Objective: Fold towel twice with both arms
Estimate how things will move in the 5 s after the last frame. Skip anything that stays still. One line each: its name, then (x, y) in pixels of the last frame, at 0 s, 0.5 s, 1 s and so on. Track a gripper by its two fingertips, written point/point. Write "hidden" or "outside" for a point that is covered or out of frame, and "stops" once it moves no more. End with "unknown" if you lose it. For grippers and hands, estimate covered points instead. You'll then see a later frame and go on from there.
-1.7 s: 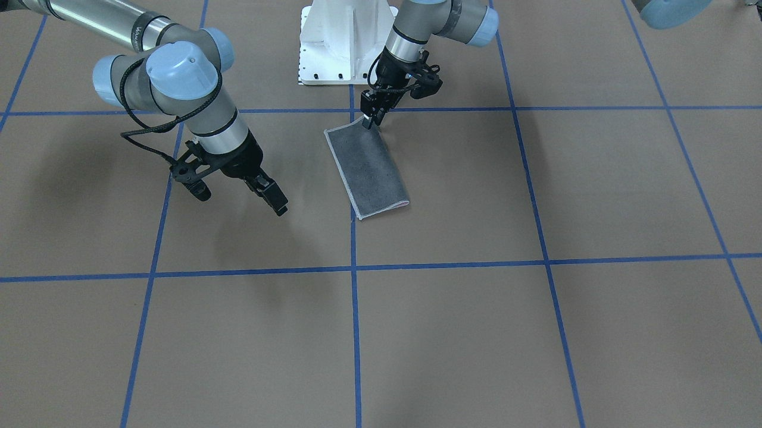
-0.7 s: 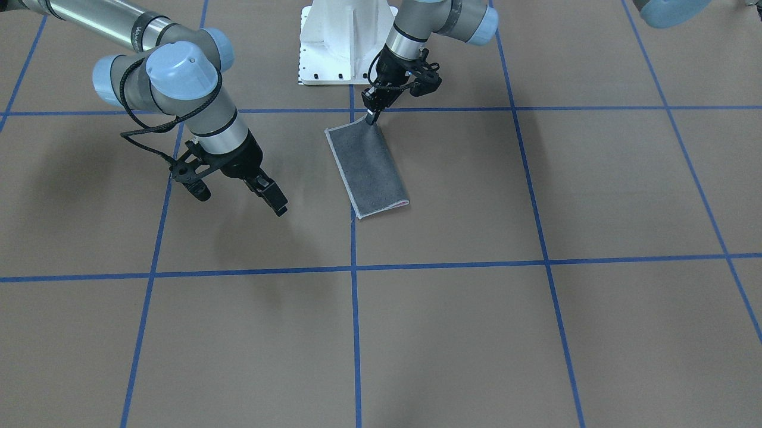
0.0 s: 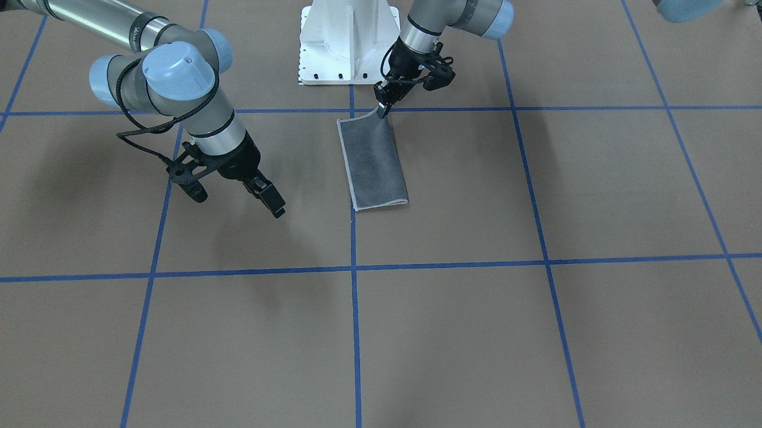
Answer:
grey towel with pink inside: (373, 162) (374, 166) (375, 170) (376, 173) (373, 186) (369, 198) (366, 210) (366, 222) (367, 233) (367, 239) (365, 241)
robot's left gripper: (380, 118)/(380, 118) (387, 114)/(387, 114) (383, 119)/(383, 119) (379, 140)/(379, 140) (372, 162)/(372, 162) (368, 181)/(367, 181) (354, 196)/(354, 196) (361, 216)/(361, 216) (358, 232)/(358, 232) (359, 246)/(359, 246) (356, 262)/(352, 265)

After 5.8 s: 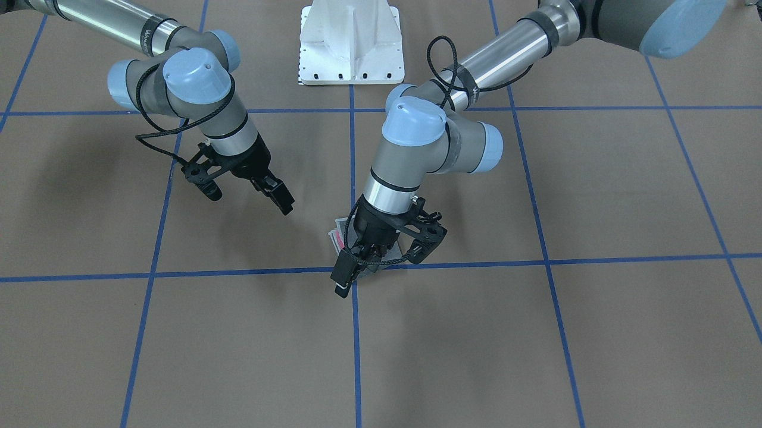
robot's left gripper: (370, 272)/(341, 295) (387, 262)/(359, 285) (418, 246)/(394, 268) stops
robot's right gripper: (288, 211)/(264, 189) (320, 220)/(294, 200) (345, 224)/(321, 205) (353, 227)/(332, 210) (350, 229)/(332, 213) (348, 228)/(335, 217) (342, 223)/(342, 223) (341, 225)/(341, 225) (336, 233)/(336, 232) (331, 241)/(331, 240) (331, 249)/(331, 248)

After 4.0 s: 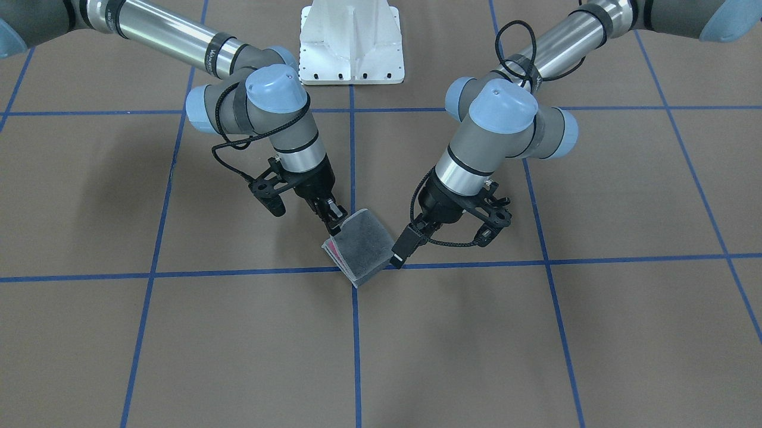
robot's left gripper: (420, 244)/(395, 265) (419, 244)/(395, 265) (419, 244)/(395, 265) (419, 244)/(395, 265) (412, 245)/(388, 265) (393, 246)/(369, 260) (382, 251)/(360, 259) (382, 258)/(361, 266) (382, 260)/(361, 269) (385, 263)/(365, 271) (391, 263)/(371, 272)
robot's right gripper: (336, 233)/(335, 233) (331, 241)/(331, 240) (331, 249)/(331, 248) (330, 251)/(329, 250) (337, 257)/(321, 242) (316, 269)/(298, 250) (279, 273)/(255, 248) (273, 273)/(248, 248) stops

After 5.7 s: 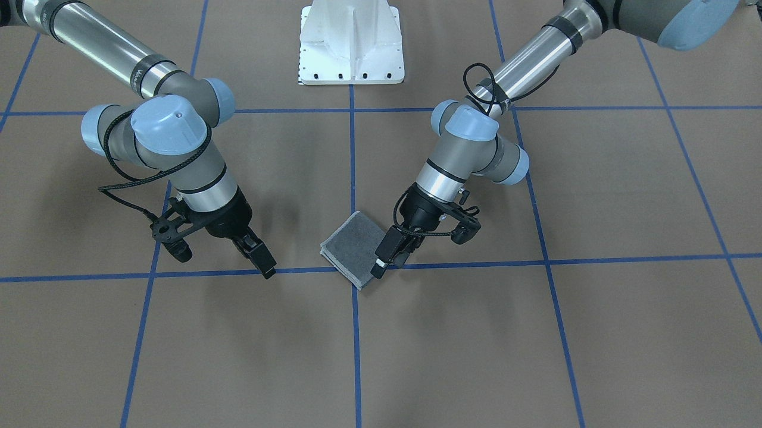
robot's left gripper: (395, 268)/(375, 277) (386, 277)/(365, 286) (366, 288)/(342, 301) (370, 294)/(345, 308) (407, 321)/(379, 339) (547, 327)/(516, 346) (722, 293)/(676, 290) outside/(743, 232) outside/(739, 181) outside/(738, 169) outside/(752, 159)
robot's right gripper: (270, 275)/(246, 249) (264, 277)/(240, 251) (252, 278)/(228, 252) (252, 276)/(228, 250) (239, 283)/(214, 257) (166, 301)/(133, 279) (55, 291)/(7, 284) outside outside outside outside

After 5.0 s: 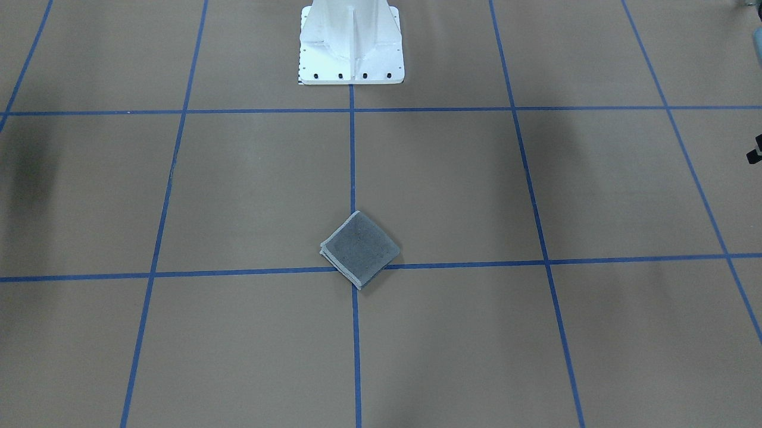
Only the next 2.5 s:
robot's left gripper: outside/(751, 160) outside/(757, 153) outside/(757, 156) outside/(760, 159) outside outside

